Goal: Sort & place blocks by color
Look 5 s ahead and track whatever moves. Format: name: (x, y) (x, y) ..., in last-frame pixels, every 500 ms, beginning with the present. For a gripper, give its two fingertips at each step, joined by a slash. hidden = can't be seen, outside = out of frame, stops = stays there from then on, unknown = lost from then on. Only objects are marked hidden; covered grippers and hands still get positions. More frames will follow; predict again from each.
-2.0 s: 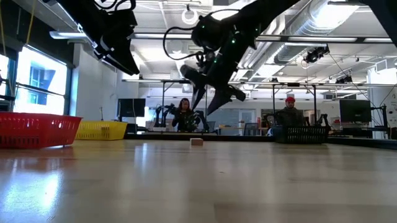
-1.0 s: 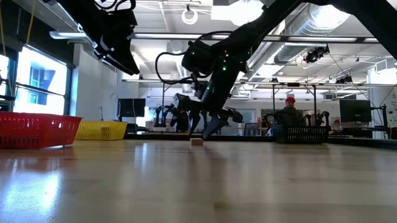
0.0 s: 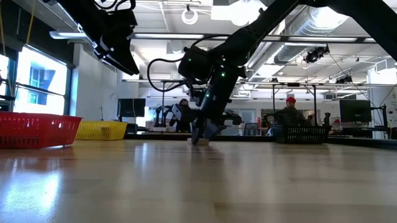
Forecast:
small wooden block: (198, 142) (182, 124) (171, 101) (189, 87) (197, 60) (177, 32) (161, 20) (157, 17) (154, 15) (145, 43) (132, 78)
robot's left gripper: (134, 73)/(139, 73) (134, 73)/(138, 74) (134, 74)/(134, 77) (135, 68)/(133, 69) (130, 50)/(128, 49) (136, 34)/(133, 30) (144, 25)/(141, 19) (148, 18)/(146, 13) (148, 17)/(147, 15) (141, 37)/(142, 38) (126, 70)/(129, 73)
robot's right gripper: (197, 147)/(203, 147) (180, 131)/(186, 130) (170, 102)/(175, 101) (187, 88)/(190, 86) (203, 68)/(205, 66) (178, 33)/(180, 34) (155, 15)/(158, 17) (153, 13)/(156, 15) (154, 14)/(157, 17) (169, 27)/(173, 26) (188, 45)/(192, 42)

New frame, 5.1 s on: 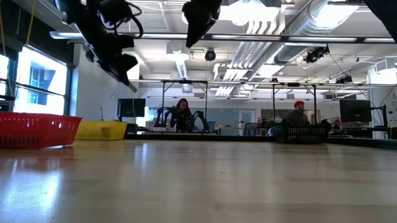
small wooden block: (130, 85) (117, 102) (110, 109) (105, 114) hidden hidden hidden hidden hidden hidden hidden
robot's left gripper: (122, 76)/(126, 79) (107, 96)/(112, 98) (103, 100)/(108, 103) (98, 103)/(102, 107) (98, 103)/(103, 108) (101, 103)/(106, 109) (131, 84)/(135, 84) (127, 85)/(132, 83) (116, 82)/(116, 76) (104, 48)/(97, 38) (89, 26)/(78, 14)
robot's right gripper: (189, 47)/(194, 43) (188, 49)/(193, 47) (188, 49)/(193, 47) (190, 50)/(195, 48) (191, 50)/(195, 49) (199, 54)/(203, 52) (211, 69)/(213, 66) (216, 104)/(218, 101) (228, 106)/(232, 107) (263, 73)/(264, 80) (297, 35)/(291, 48)

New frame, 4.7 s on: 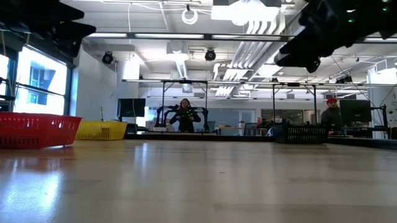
robot's left gripper: (97, 33)/(88, 22) (88, 27)/(77, 16) (90, 20)/(79, 10) (94, 23)/(84, 14) (98, 42)/(89, 34) stops
robot's right gripper: (277, 55)/(275, 66) (311, 23)/(300, 37) (319, 41)/(307, 55) (316, 50)/(305, 63) stops

